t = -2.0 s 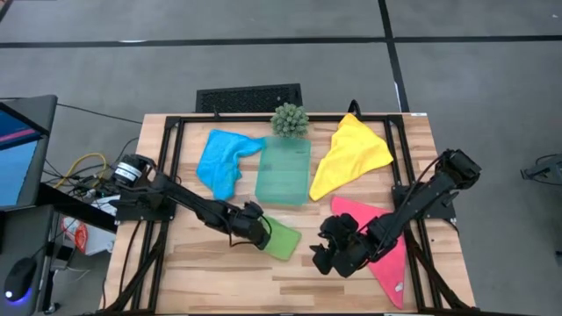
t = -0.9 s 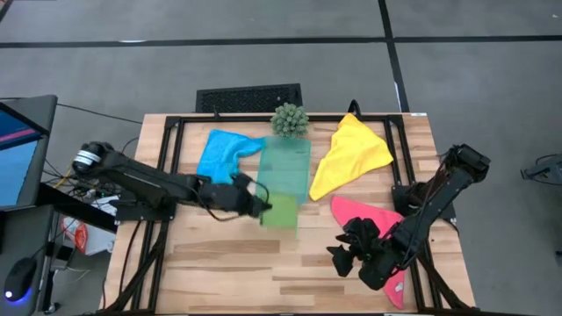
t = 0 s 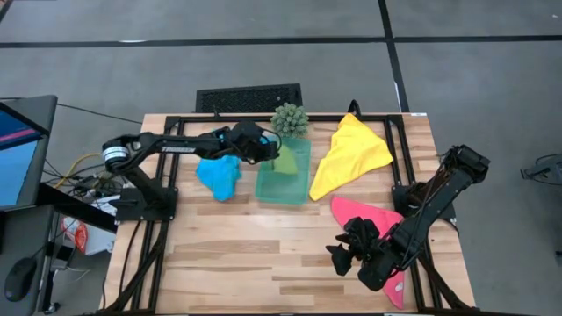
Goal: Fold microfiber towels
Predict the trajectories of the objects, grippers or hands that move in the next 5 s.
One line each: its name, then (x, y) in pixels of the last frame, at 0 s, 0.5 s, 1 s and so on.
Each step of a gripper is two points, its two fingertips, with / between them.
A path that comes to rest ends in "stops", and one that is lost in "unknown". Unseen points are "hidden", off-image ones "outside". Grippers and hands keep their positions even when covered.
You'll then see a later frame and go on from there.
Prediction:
robot's left gripper: (279, 155)/(279, 155) (279, 158)/(281, 158) (270, 143)/(276, 147) (277, 172)/(277, 172) (278, 176)/(278, 176) (290, 166)/(290, 166) (279, 162)/(279, 162) (287, 165)/(287, 165) (292, 164)/(292, 164) (295, 165)/(295, 165) (297, 162)/(297, 162)

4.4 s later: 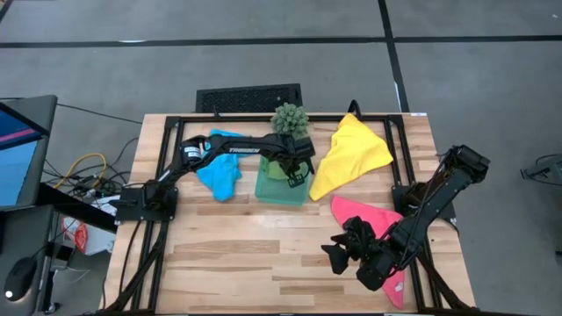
robot's left gripper: (293, 167)/(293, 167) (302, 161)/(302, 161) (279, 182)/(279, 182) (272, 174)/(272, 174) (272, 162)/(272, 162) (277, 160)/(277, 160) (269, 167)/(269, 167) (269, 160)/(269, 160) (272, 165)/(272, 165) (268, 161)/(268, 161) (225, 157)/(227, 160)

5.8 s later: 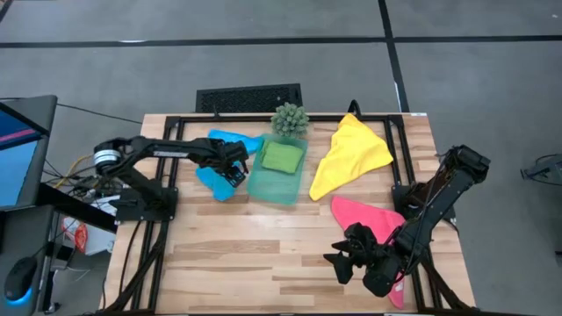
blue microfiber towel: (224, 162) (220, 163) (229, 166) (230, 184) (226, 204) (224, 211) (223, 212) (223, 213) (224, 218) (229, 228) (231, 230)
robot's left gripper: (226, 165)/(232, 172) (225, 177)/(226, 177) (230, 184)/(230, 184) (227, 197)/(227, 197) (220, 223)/(220, 223) (217, 239)/(217, 239) (216, 240)/(216, 240) (215, 242)/(215, 242) (218, 242)/(218, 242) (222, 239)/(222, 239) (223, 238)/(223, 238)
robot's right gripper: (324, 256)/(332, 245) (324, 256)/(332, 245) (318, 249)/(326, 237) (286, 224)/(293, 209) (264, 235)/(267, 217) (238, 239)/(238, 221) (230, 244)/(227, 228) (231, 250)/(226, 234) (237, 255)/(233, 247) (240, 255)/(237, 250) (246, 259)/(244, 255)

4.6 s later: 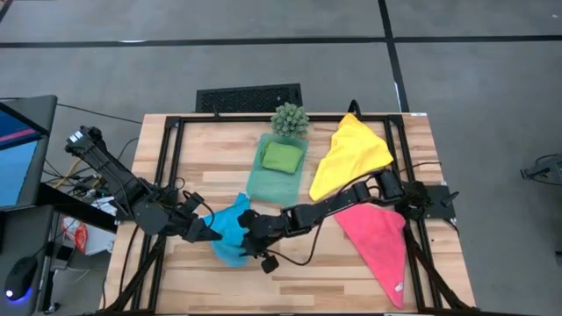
blue microfiber towel: (230, 231) (232, 230) (240, 233) (270, 244) (286, 240) (293, 227) (299, 214) (301, 234) (302, 254) stops
robot's left gripper: (223, 238)/(223, 238) (224, 239)/(224, 239) (225, 234)/(225, 234) (241, 226)/(241, 226) (253, 228)/(253, 228) (262, 215)/(262, 215) (265, 177)/(265, 177) (261, 206)/(261, 206) (259, 276)/(259, 276) (259, 280)/(259, 280) (266, 251)/(266, 251)
robot's right gripper: (241, 257)/(239, 252) (247, 259)/(245, 255) (268, 254)/(268, 254) (314, 243)/(314, 243) (327, 235)/(327, 235) (338, 238)/(338, 238) (342, 196)/(342, 196) (347, 217)/(347, 217) (340, 287)/(340, 287) (345, 290)/(345, 290) (345, 268)/(345, 268)

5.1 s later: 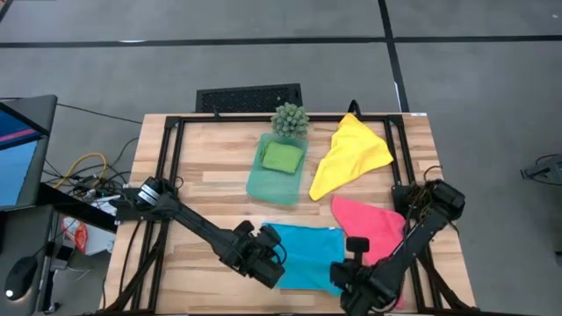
robot's left gripper: (265, 250)/(265, 250) (265, 250)/(265, 250) (268, 247)/(268, 247) (266, 243)/(271, 249) (254, 269)/(259, 277) (263, 279)/(268, 286) (261, 278)/(265, 283) (262, 289)/(262, 290) (254, 300)/(254, 300) (265, 293)/(265, 293) (271, 290)/(271, 291)
robot's right gripper: (344, 266)/(344, 266) (342, 253)/(342, 253) (342, 248)/(342, 246) (339, 249)/(341, 240) (324, 266)/(326, 255) (326, 270)/(328, 259) (326, 268)/(327, 258) (327, 267)/(329, 258) (327, 266)/(329, 258) (331, 273)/(332, 264) (342, 290)/(340, 280)

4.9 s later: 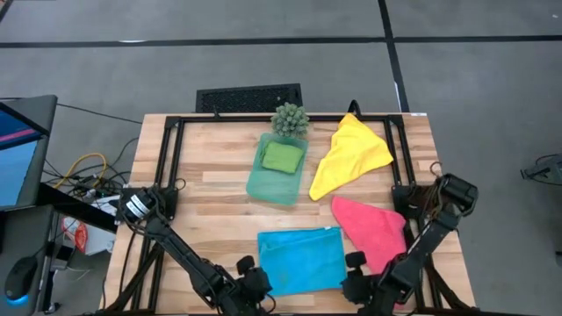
blue microfiber towel: (301, 261) (301, 261) (301, 261) (301, 261) (301, 261) (302, 259) (302, 254) (303, 249) stops
robot's left gripper: (272, 288)/(272, 288) (267, 289)/(267, 300) (268, 289)/(267, 300) (268, 289)/(267, 300) (265, 289)/(263, 299) (264, 288)/(263, 292) (259, 285)/(259, 285) (267, 256)/(267, 256) (266, 240)/(266, 241) (265, 237)/(266, 241) (266, 230)/(269, 240)
robot's right gripper: (342, 291)/(340, 282) (341, 291)/(339, 277) (341, 291)/(339, 277) (342, 290)/(339, 276) (342, 289)/(340, 276) (343, 284)/(342, 278) (344, 283)/(344, 283) (345, 251)/(345, 250) (342, 239)/(342, 237) (341, 232)/(342, 228) (339, 229)/(343, 219)

